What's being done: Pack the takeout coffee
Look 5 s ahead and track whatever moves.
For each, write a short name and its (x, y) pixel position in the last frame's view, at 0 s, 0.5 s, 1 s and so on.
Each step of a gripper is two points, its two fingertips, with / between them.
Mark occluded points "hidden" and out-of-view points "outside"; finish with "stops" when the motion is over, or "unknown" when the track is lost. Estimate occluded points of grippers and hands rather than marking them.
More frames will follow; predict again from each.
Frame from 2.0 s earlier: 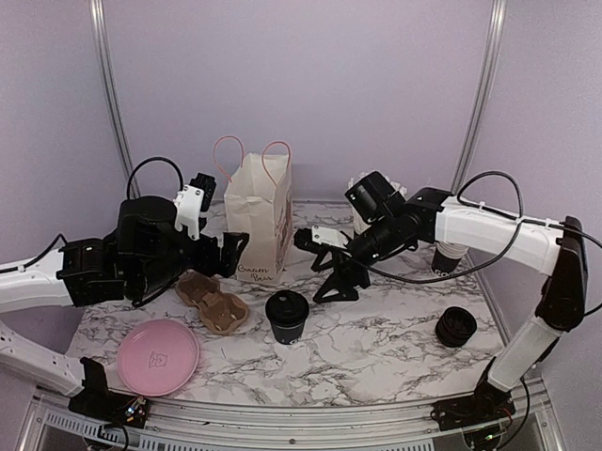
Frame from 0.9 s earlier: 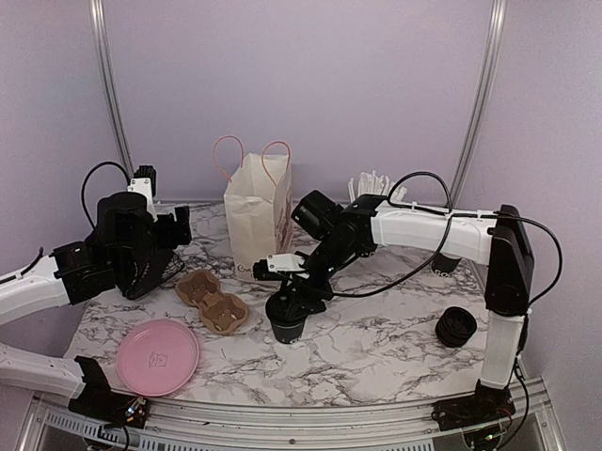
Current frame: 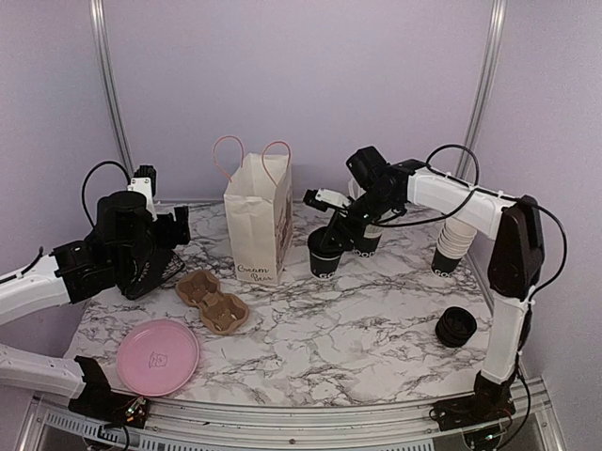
robot's left gripper: (145, 211)/(186, 210) (147, 213)/(189, 213) (150, 213)/(191, 215) (185, 214)/(214, 224) (243, 254)/(260, 270) (242, 253)/(260, 270) (243, 255)/(261, 272) (243, 257)/(261, 275) (244, 259)/(262, 277) (245, 261)/(263, 280) (247, 265)/(264, 284)
robot's right gripper: (322, 250)/(329, 232) (318, 240)/(329, 227) (322, 224)/(338, 206) (409, 218)/(422, 204) (455, 225)/(467, 216) (451, 236)/(458, 231) (452, 232)/(455, 230) (452, 234)/(453, 233) (458, 218)/(460, 217) (452, 231)/(457, 227) (453, 231)/(454, 231)

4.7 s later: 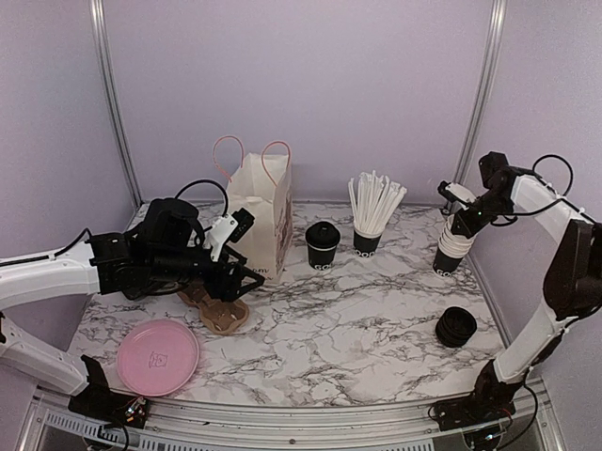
black paper cup with white interior: (457, 236) (458, 236) (453, 224) (458, 219) (460, 216) (463, 212) (465, 204) (423, 204) (367, 269) (334, 317) (334, 323)
stack of paper cups: (453, 246) (453, 247) (447, 237) (453, 233) stops
robot's left gripper: (246, 263)/(263, 281) (248, 264)/(265, 283) (248, 268)/(265, 288) (248, 270)/(265, 290) (250, 270)/(267, 290) (252, 276)/(269, 296) (253, 279)/(269, 300) (251, 280)/(268, 302) (237, 264)/(257, 285) stops
robot's right gripper: (453, 231)/(454, 230) (455, 230)/(455, 230) (456, 214)/(456, 213) (456, 215)/(456, 215) (456, 212)/(456, 212) (462, 207)/(462, 207) (458, 203)/(458, 203) (440, 188)/(440, 188) (361, 284)/(361, 283) (339, 322)/(339, 322) (341, 340)/(337, 331)

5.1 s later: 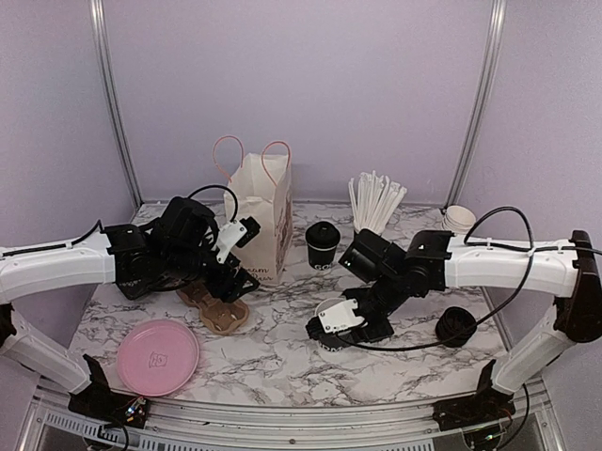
black plastic lid: (457, 323) (457, 323) (456, 324) (456, 324) (456, 324) (450, 312) (434, 282) (417, 252) (407, 234) stops
robot's left gripper: (238, 264)/(257, 285) (239, 266)/(258, 287) (239, 270)/(258, 291) (240, 270)/(258, 292) (240, 271)/(259, 292) (241, 272)/(259, 293) (271, 241)/(293, 268) (335, 229)/(358, 263) (382, 221)/(400, 259) (392, 223)/(410, 260) (393, 224)/(411, 255)
robot's right gripper: (345, 345)/(338, 329) (407, 301)/(408, 281) (451, 332)/(455, 312) (457, 337)/(461, 321) (457, 338)/(458, 331) (459, 328)/(460, 325) (420, 269)/(419, 266) (414, 248)/(411, 245) (415, 252)/(412, 248) stops

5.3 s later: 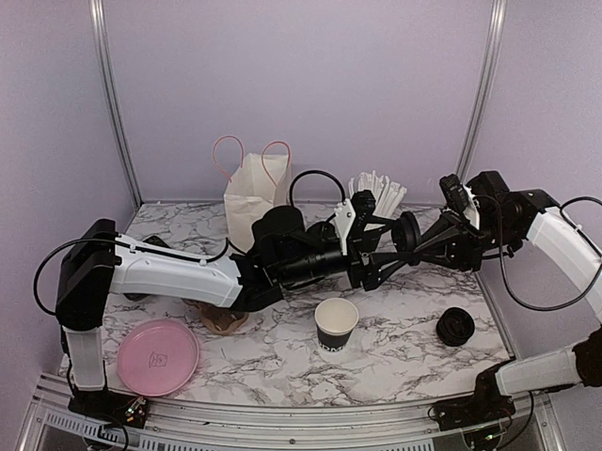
black plastic lid: (406, 238) (387, 258) (333, 285) (337, 292) (335, 302) (333, 306) (333, 304) (332, 306) (330, 307) stops
robot's left gripper: (395, 226)/(411, 257) (373, 245)/(389, 274) (317, 273)/(336, 297) (322, 280)/(341, 303) (323, 292)/(341, 314) (323, 292)/(342, 314) (319, 292)/(338, 314) (322, 294)/(340, 316) (317, 294)/(336, 317) stops
robot's right gripper: (414, 255)/(410, 251) (417, 265)/(407, 244) (402, 272)/(407, 257) (397, 278)/(401, 265) (396, 283)/(400, 270) (396, 283)/(399, 270) stops

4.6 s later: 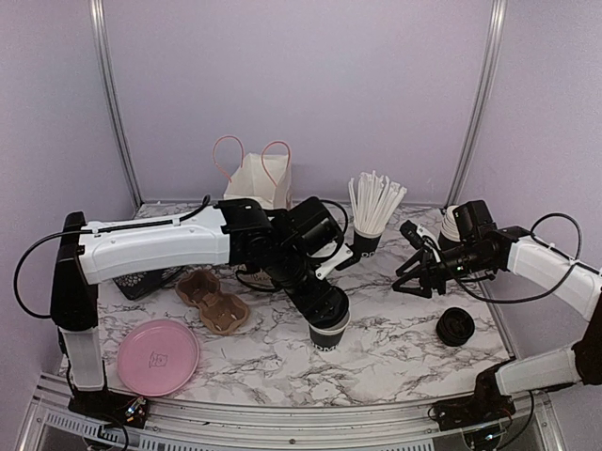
robot's left gripper: (315, 293)/(334, 316) (315, 297)/(333, 320) (318, 296)/(338, 321) (315, 292)/(341, 323) (282, 274)/(315, 295) (294, 289)/(322, 294) (303, 304)/(328, 307) (308, 309)/(328, 312) (310, 307)/(329, 310) (314, 300)/(328, 302) (307, 303)/(330, 308)
robot's right gripper: (393, 287)/(397, 274) (394, 287)/(397, 274) (393, 287)/(397, 274) (393, 288)/(397, 274) (372, 299)/(374, 291) (358, 313)/(358, 313) (354, 314)/(354, 316) (348, 317)/(347, 319) (344, 317)/(344, 320) (344, 314)/(346, 316) (346, 305)/(347, 304)

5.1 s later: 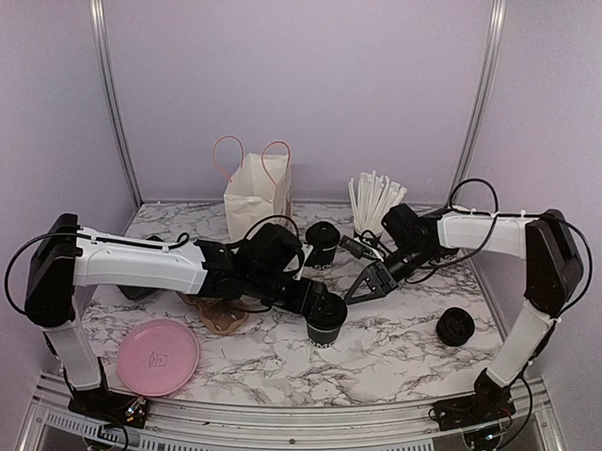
robot's left gripper: (306, 298)/(331, 305) (279, 286)/(314, 293) (283, 312)/(303, 308) (289, 305)/(302, 301) (295, 311)/(306, 308) (299, 309)/(307, 307) (301, 308)/(307, 306) (302, 299)/(312, 299) (282, 289)/(303, 288) (279, 319)/(293, 313) (287, 323)/(300, 318)
robot's right gripper: (346, 302)/(346, 301) (345, 282)/(346, 278) (344, 294)/(347, 290) (346, 303)/(348, 300) (346, 304)/(348, 302) (345, 310)/(346, 308) (344, 314)/(345, 314) (342, 330)/(342, 327) (347, 328)/(348, 323) (345, 311)/(347, 309) (341, 317)/(342, 315)

